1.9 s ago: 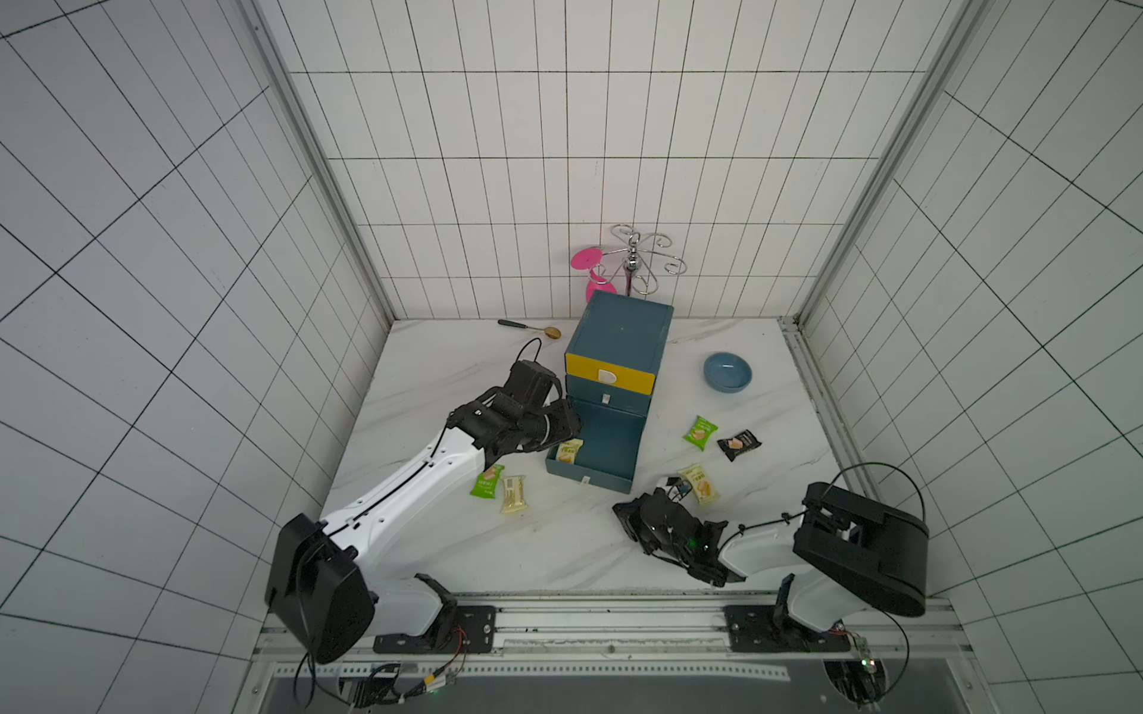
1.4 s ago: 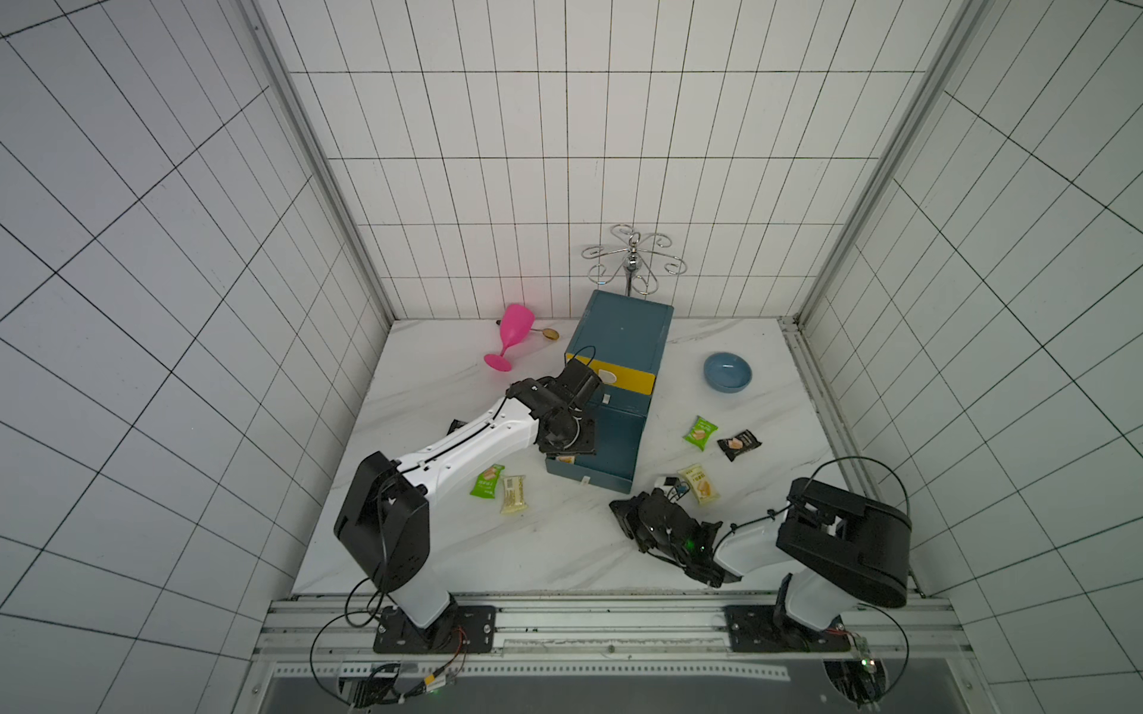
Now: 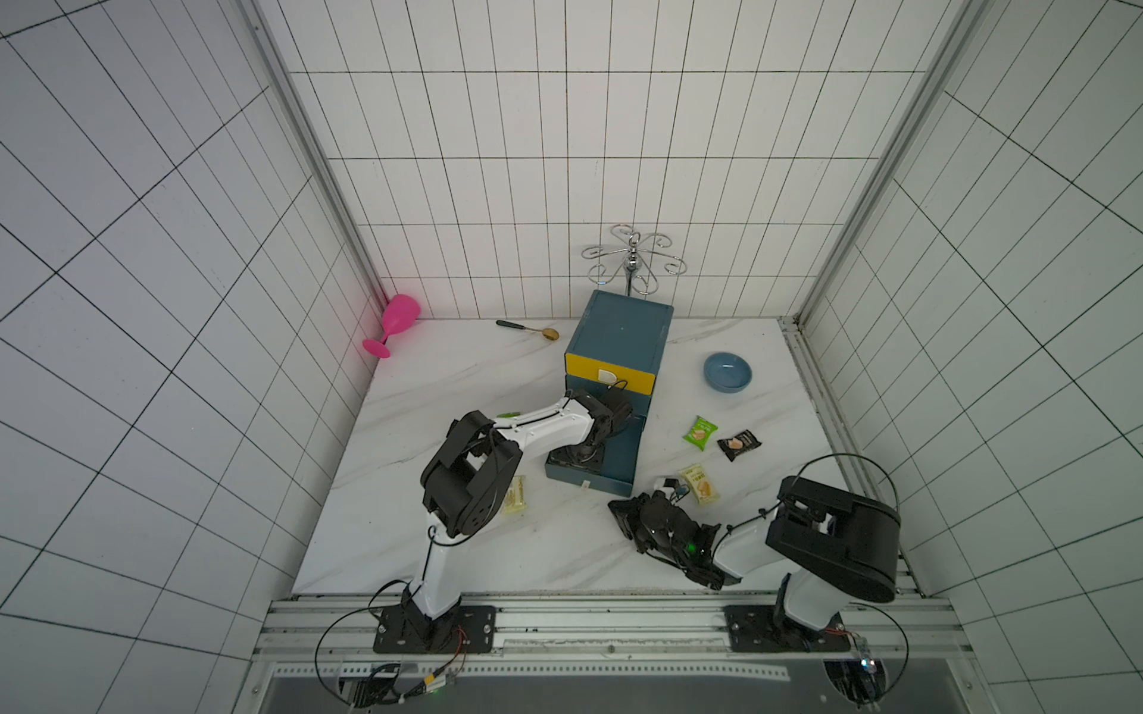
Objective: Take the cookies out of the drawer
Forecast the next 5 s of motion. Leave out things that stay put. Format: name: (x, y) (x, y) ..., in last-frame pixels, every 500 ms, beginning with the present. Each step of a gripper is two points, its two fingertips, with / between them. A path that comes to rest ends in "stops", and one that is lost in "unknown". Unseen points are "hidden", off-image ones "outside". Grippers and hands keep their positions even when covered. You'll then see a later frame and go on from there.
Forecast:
robot's left gripper: (561, 461)/(586, 468) (573, 460)/(585, 464) (583, 455)/(595, 457) (577, 457)/(605, 462) (576, 464)/(606, 473) (578, 462)/(597, 468) (580, 462)/(592, 466) (575, 461)/(606, 471) (575, 465)/(610, 477) (586, 466)/(602, 472) (586, 457)/(597, 460)

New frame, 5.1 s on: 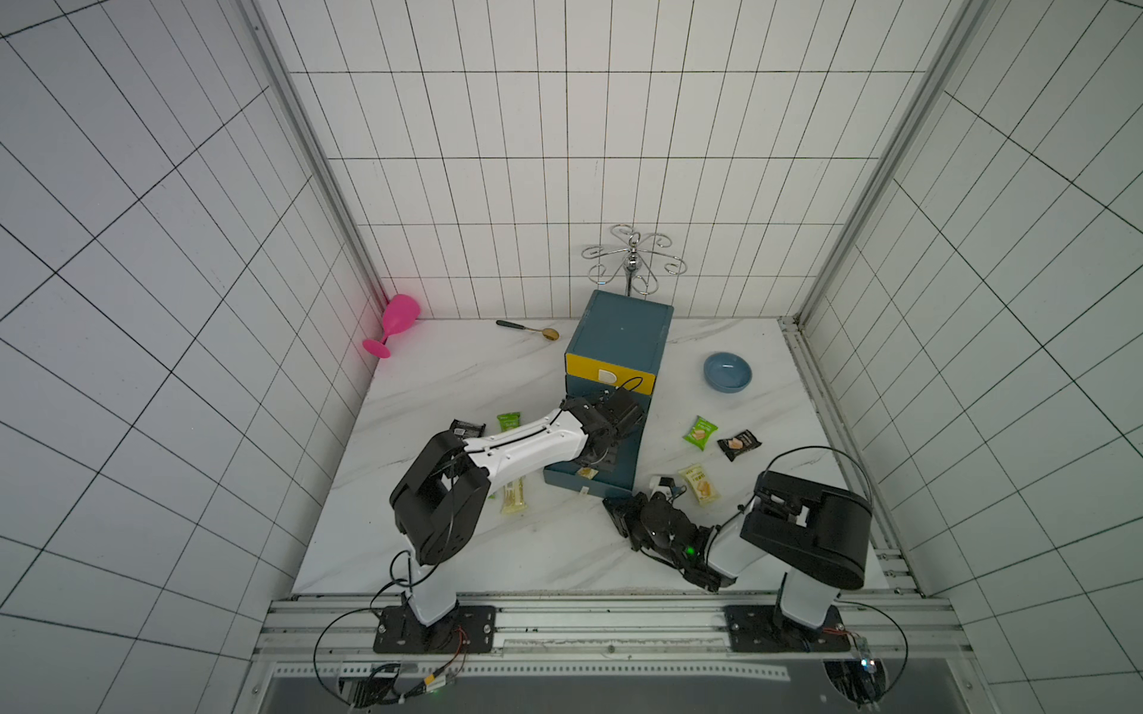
yellow cookie packet: (588, 471) hidden hidden hidden hidden hidden hidden (454, 489) stops
robot's left gripper: (586, 454)/(597, 458) (579, 462)/(611, 473) (583, 469)/(614, 480) (593, 472)/(610, 478) (588, 469)/(603, 474) (580, 454)/(596, 459) (478, 469)/(496, 465) (439, 483)/(457, 473) (433, 483)/(466, 464) (501, 486)/(521, 479) (565, 535)/(565, 534)
robot's right gripper: (604, 502)/(604, 503) (603, 501)/(604, 502) (603, 501)/(603, 502) (603, 501)/(603, 502) (603, 501)/(603, 502) (602, 501)/(603, 501) (603, 501)/(604, 502) (610, 501)/(613, 508) (621, 494)/(624, 503) (676, 431)/(677, 431) (655, 338)/(656, 339)

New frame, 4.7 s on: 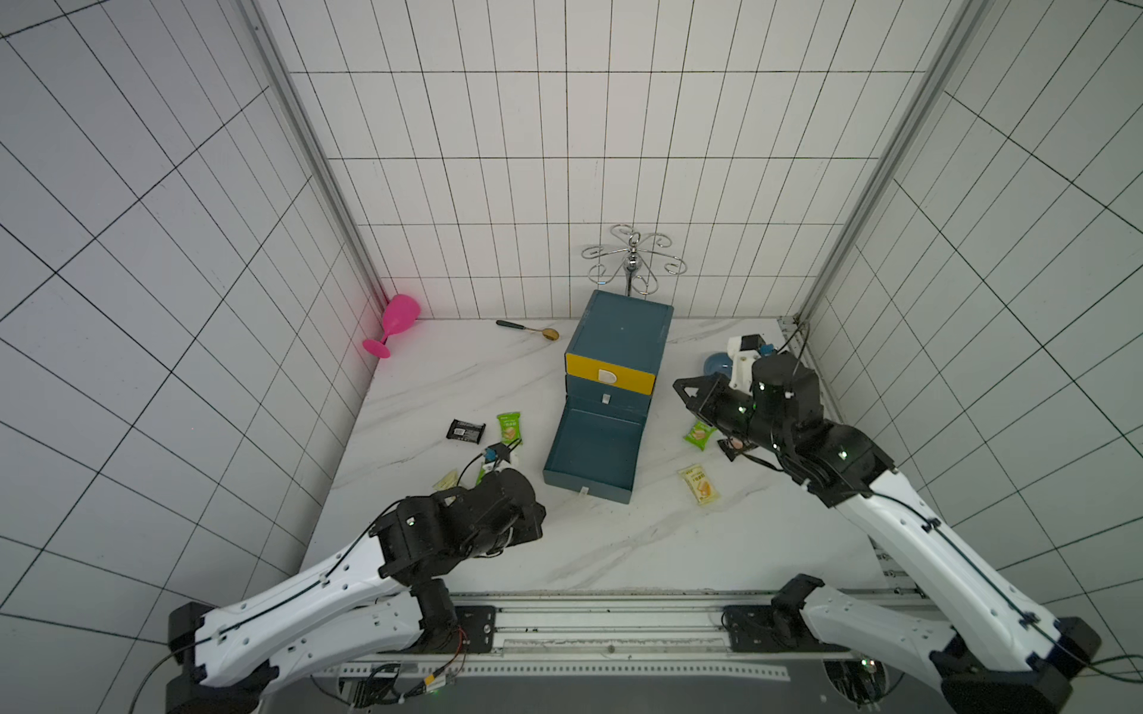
teal drawer: (595, 453) (595, 453) (596, 449) (603, 431) (608, 413) (613, 398) stops
robot's left gripper: (538, 514)/(545, 512) (579, 527)/(579, 527) (580, 492)/(581, 492) (599, 464)/(599, 464) (611, 432)/(611, 432) (605, 410)/(605, 409) (604, 413)/(605, 411) (576, 409)/(588, 395) (465, 395)/(503, 378) (393, 407)/(439, 381) (408, 422)/(451, 406)
robot's right gripper: (676, 382)/(677, 382) (645, 341)/(645, 342) (640, 356)/(641, 357) (643, 361)/(643, 361) (645, 362)/(646, 363) (646, 363)/(646, 363) (646, 364)/(647, 364) (647, 357)/(659, 364) (679, 345)/(709, 354) (757, 393)/(809, 407) (774, 406)/(825, 421)

